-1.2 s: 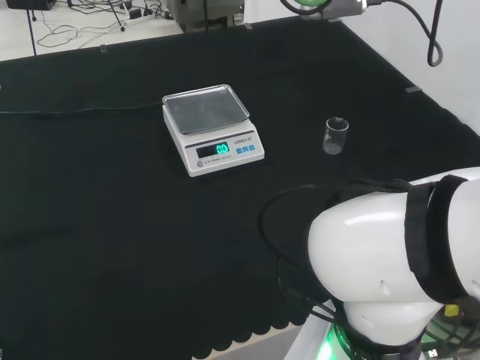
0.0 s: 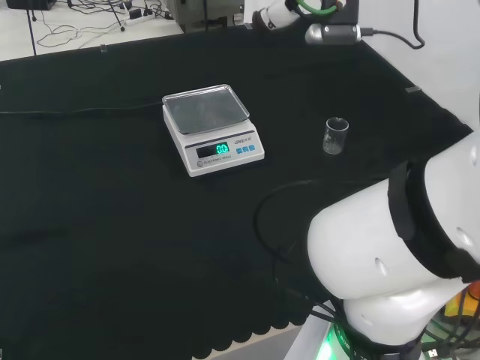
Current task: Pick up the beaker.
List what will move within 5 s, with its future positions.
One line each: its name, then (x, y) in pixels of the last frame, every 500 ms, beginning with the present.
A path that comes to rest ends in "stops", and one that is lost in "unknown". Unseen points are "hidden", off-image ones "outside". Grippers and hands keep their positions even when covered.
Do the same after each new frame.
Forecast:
robot's hand: (267, 8) (278, 34) (285, 55) (311, 69) (320, 72) (328, 86) (324, 101) (315, 114) (317, 123) (321, 136) (327, 133)

